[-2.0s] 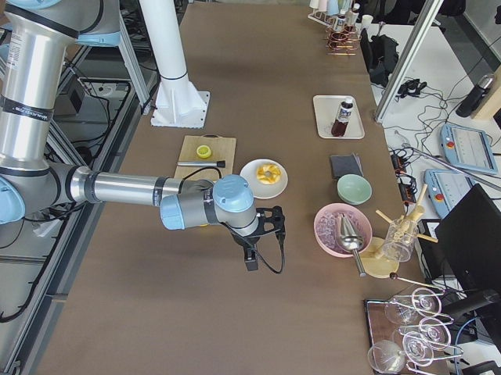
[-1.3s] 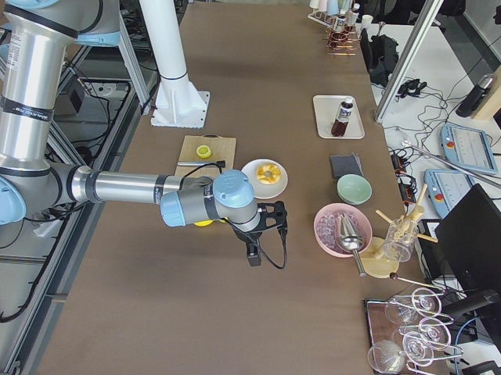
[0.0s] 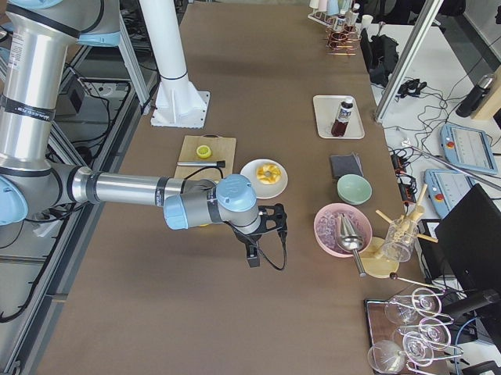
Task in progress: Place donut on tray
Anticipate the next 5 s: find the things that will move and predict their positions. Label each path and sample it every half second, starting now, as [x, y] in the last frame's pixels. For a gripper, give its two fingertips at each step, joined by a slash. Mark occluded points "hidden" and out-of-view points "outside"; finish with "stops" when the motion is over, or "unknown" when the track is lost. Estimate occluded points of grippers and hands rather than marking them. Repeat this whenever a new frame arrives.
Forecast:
white plate: [264, 179] [264, 179] [264, 179] [264, 179] [264, 179] [264, 179] [264, 179] [268, 153] [273, 123] [273, 98] [268, 82]
yellow glazed donut: [268, 173] [268, 173] [268, 173] [268, 173] [268, 173] hidden hidden hidden hidden [279, 95] [273, 80]
robot's left gripper: outside outside outside outside outside outside outside outside outside [278, 15]/[277, 19] [269, 46]/[270, 51]
robot's right gripper: [254, 234]/[256, 261] [256, 229]/[259, 255] [270, 208]/[273, 232] [277, 180]/[277, 200] [275, 174]/[274, 190] [272, 184]/[271, 197] [269, 191]/[269, 201] [269, 187]/[269, 188] [275, 145]/[275, 145] [269, 108]/[268, 109] [264, 96]/[263, 96]

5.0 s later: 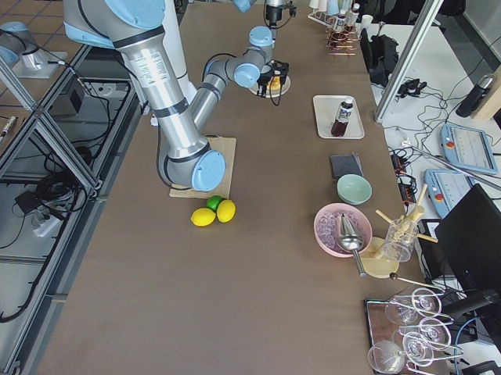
white plate: [268, 82] [267, 77] [265, 73] [264, 70] [264, 71] [274, 74] [289, 79] [304, 84] [320, 92] [336, 100] [340, 105]
yellow glazed donut: [273, 80] [272, 76] [270, 72] [269, 70] [269, 71] [278, 74] [292, 79] [306, 83] [321, 91] [336, 99] [339, 105]
robot's left gripper: [270, 44]/[271, 49] [261, 55]/[262, 60] [259, 59]/[260, 62] [259, 60]/[260, 62] [259, 61]/[259, 62] [259, 61]/[259, 61] [269, 66]/[269, 66] [297, 74]/[297, 74] [320, 83]/[320, 84] [328, 93]/[328, 93] [327, 96]/[327, 96]
robot's right gripper: [264, 96]/[264, 97] [262, 90]/[261, 90] [261, 84]/[261, 85] [260, 82]/[260, 83] [259, 84]/[259, 85] [260, 83]/[259, 85] [270, 78]/[265, 91] [274, 92]/[270, 108] [276, 111]/[273, 127] [278, 120]/[275, 135] [278, 123]/[276, 138]

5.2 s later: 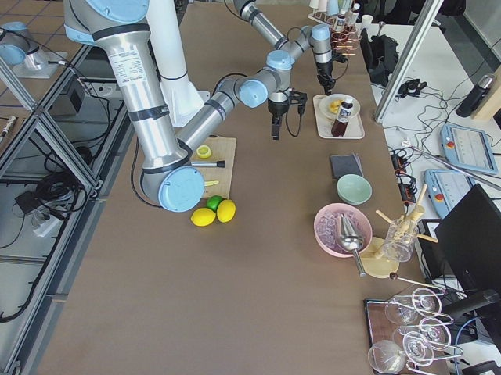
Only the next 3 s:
robot's left gripper: [326, 95]/[327, 95] [316, 77]/[323, 82] [300, 43]/[303, 50] outside/[286, 9] outside outside outside
robot's right gripper: [279, 123]/[276, 139] [284, 128]/[281, 144] [293, 148]/[293, 165] [292, 180]/[295, 201] [273, 215]/[278, 240] [266, 224]/[270, 251] [263, 226]/[267, 254]

